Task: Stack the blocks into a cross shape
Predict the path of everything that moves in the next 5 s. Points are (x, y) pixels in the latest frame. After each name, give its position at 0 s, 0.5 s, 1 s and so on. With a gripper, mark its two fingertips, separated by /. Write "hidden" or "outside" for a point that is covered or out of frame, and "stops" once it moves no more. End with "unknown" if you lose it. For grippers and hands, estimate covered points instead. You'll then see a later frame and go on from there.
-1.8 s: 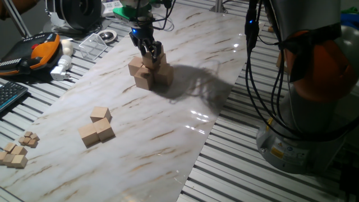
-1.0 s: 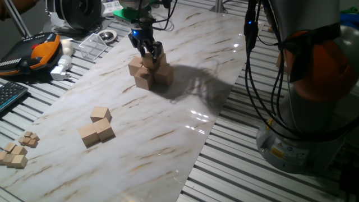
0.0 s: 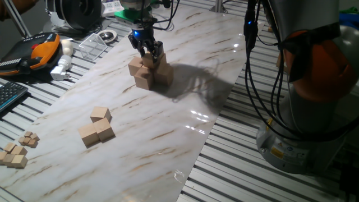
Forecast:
gripper: (144, 57)/(154, 61) (144, 57)/(154, 60) (144, 57)/(154, 60) (144, 57)/(154, 60) (144, 58)/(155, 61) (142, 56)/(154, 60) (141, 54)/(155, 59) (132, 53)/(147, 57) (122, 57)/(137, 60) (115, 70)/(133, 73) (108, 83)/(128, 84)

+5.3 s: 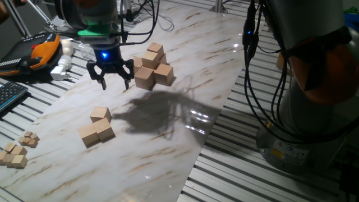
gripper: (106, 86)/(126, 86) (105, 86)/(126, 86) (97, 94)/(117, 95) (94, 104)/(113, 106) (93, 104)/(113, 106) (93, 102)/(115, 103) (91, 103)/(116, 100) (92, 106)/(112, 103) (83, 109)/(109, 107) (86, 111)/(106, 110) (90, 112)/(103, 112)

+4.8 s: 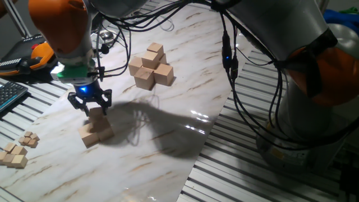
wooden cube: (98, 116) (101, 113) (103, 109) (105, 105) (105, 104) (106, 101) (112, 90) (117, 80) (125, 71) (126, 71) (133, 63)
gripper: (88, 112)/(104, 111) (93, 109)/(107, 108) (106, 96)/(119, 95) (109, 94)/(122, 93) (96, 101)/(110, 99) (96, 103)/(109, 100) (97, 102)/(110, 98) (107, 84)/(120, 79) (116, 72)/(127, 65) (118, 72)/(127, 64) (120, 71)/(128, 62)

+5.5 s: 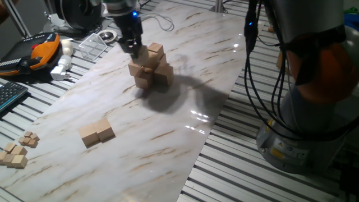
wooden cube: (140, 56) (144, 54) (145, 53) (149, 53) (156, 52) (161, 52) (162, 57) (162, 59) (162, 61) stops
gripper: (134, 57)/(139, 48) (141, 53)/(144, 45) (140, 53)/(145, 45) (141, 52)/(147, 44) (153, 47)/(159, 39) (156, 53)/(161, 45) (157, 58)/(162, 50) (157, 62)/(162, 55) (158, 64)/(162, 56) stops

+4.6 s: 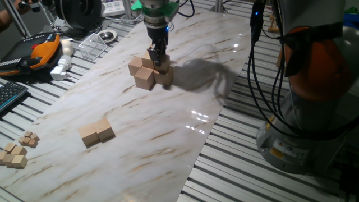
gripper: (158, 65)/(162, 58) (158, 65)/(162, 58) (157, 63)/(162, 57) (156, 64)/(162, 57) (156, 65)/(162, 58) (156, 65)/(162, 58) (156, 65)/(161, 58) (156, 65)/(161, 58) (156, 65)/(161, 58) (154, 65)/(162, 55) (151, 58)/(160, 48)

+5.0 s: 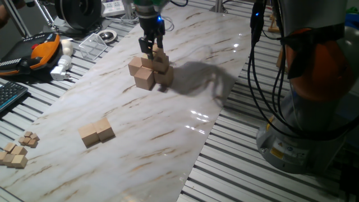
gripper: (150, 58)/(159, 48) (150, 47)/(156, 38) (157, 35)/(159, 32) (162, 34)/(162, 34) (159, 39)/(159, 39) (158, 42)/(158, 42) (157, 44)/(157, 44) (158, 42)/(158, 42) (154, 35)/(154, 35) (148, 35)/(148, 35) (146, 48)/(146, 48)

